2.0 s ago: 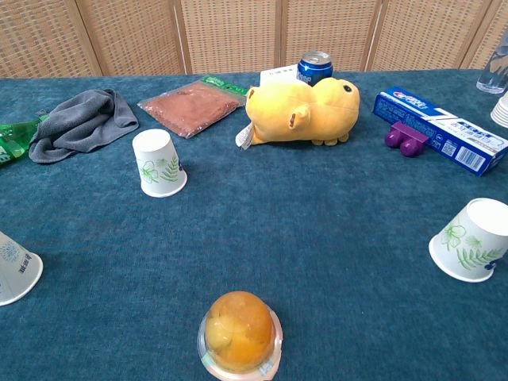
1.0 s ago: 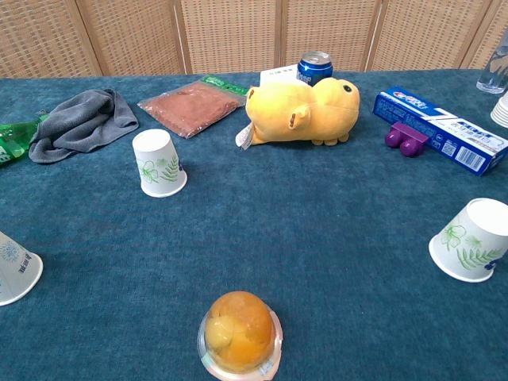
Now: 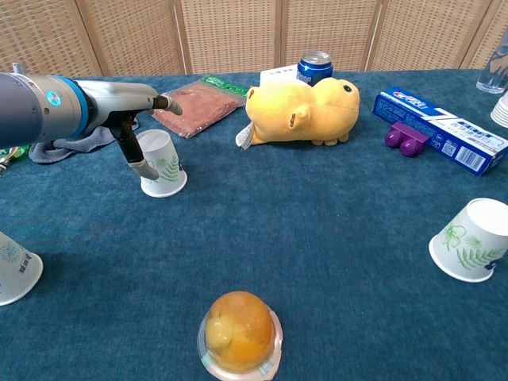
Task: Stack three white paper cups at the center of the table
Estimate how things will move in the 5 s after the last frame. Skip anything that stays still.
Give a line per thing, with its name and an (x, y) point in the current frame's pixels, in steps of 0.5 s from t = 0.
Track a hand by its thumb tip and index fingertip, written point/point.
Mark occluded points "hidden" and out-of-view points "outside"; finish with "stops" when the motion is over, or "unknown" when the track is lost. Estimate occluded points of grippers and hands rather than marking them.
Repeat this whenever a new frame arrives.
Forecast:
white paper cup with green leaf print: (160, 164) (160, 164) (161, 159) (194, 151) (240, 162) (265, 179) (280, 192) stops
left robot hand: (156, 176)/(179, 113) (154, 175)/(172, 128) (157, 170)/(169, 133) (186, 161)/(204, 125) (230, 173)/(251, 134) (255, 186)/(278, 142) (265, 189)/(296, 131) (195, 139)/(242, 66) (94, 139)/(163, 57) (15, 201)/(53, 120) (0, 252)/(14, 171)

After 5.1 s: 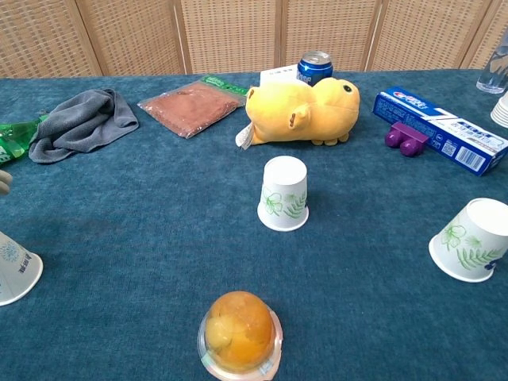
white paper cup with blue flower print: (5, 267) (5, 267) (4, 267) (3, 251) (30, 166) (117, 120) (213, 121) (274, 128) (280, 132) (276, 149) (278, 162)
left robot hand: (0, 262)/(10, 180) (0, 272)/(23, 216) (0, 275)/(22, 240) (0, 262)/(12, 232) (13, 181)/(49, 147) (103, 132)/(137, 100) (204, 131)/(231, 99) (270, 138)/(294, 105) (278, 141)/(300, 109) (275, 152)/(298, 116) (276, 153)/(306, 107)

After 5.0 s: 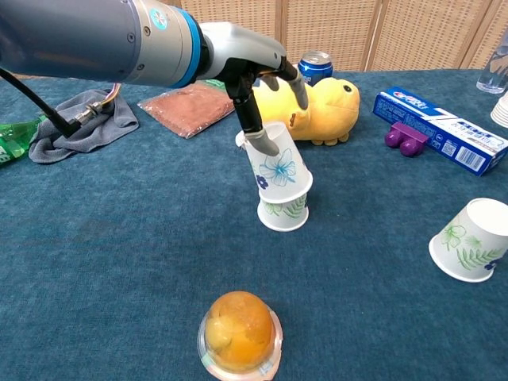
white paper cup with blue flower print: (278, 162) (278, 162) (278, 162) (283, 190) stops
white paper cup with green leaf print: (473, 240) (473, 240) (473, 240) (473, 240) (473, 240) (473, 240) (473, 240) (473, 240) (473, 240) (474, 240) (466, 213)
left robot hand: (276, 153)/(306, 107) (257, 118)/(292, 52) (262, 134)/(298, 69) (274, 134)/(312, 66) (186, 83)/(242, 0) outside outside outside outside outside outside
right robot hand: outside outside outside outside outside outside outside (506, 248)/(493, 179) (503, 251)/(447, 183) (489, 253)/(446, 206) (477, 221)/(441, 189)

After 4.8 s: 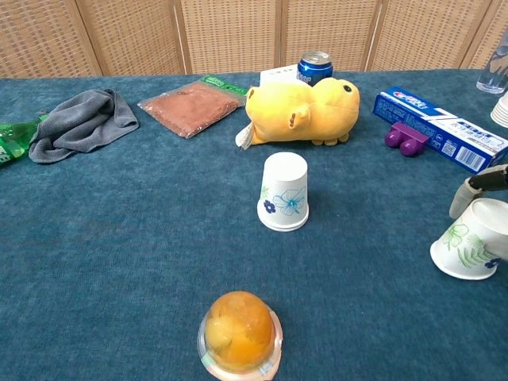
white paper cup with green leaf print: (475, 239) (452, 175) (369, 146) (298, 137) (279, 134) (283, 134) (290, 138) (291, 145) (286, 172) (284, 187) (284, 187)
right robot hand: (487, 247)/(452, 215) (464, 183)/(425, 150) (377, 153)/(341, 124) (300, 142)/(268, 118) (278, 139)/(250, 117) (281, 139)/(253, 117) (288, 143)/(260, 121) (292, 146)/(255, 110) (297, 137)/(251, 88) (389, 104)/(376, 45) (479, 78)/(500, 11)

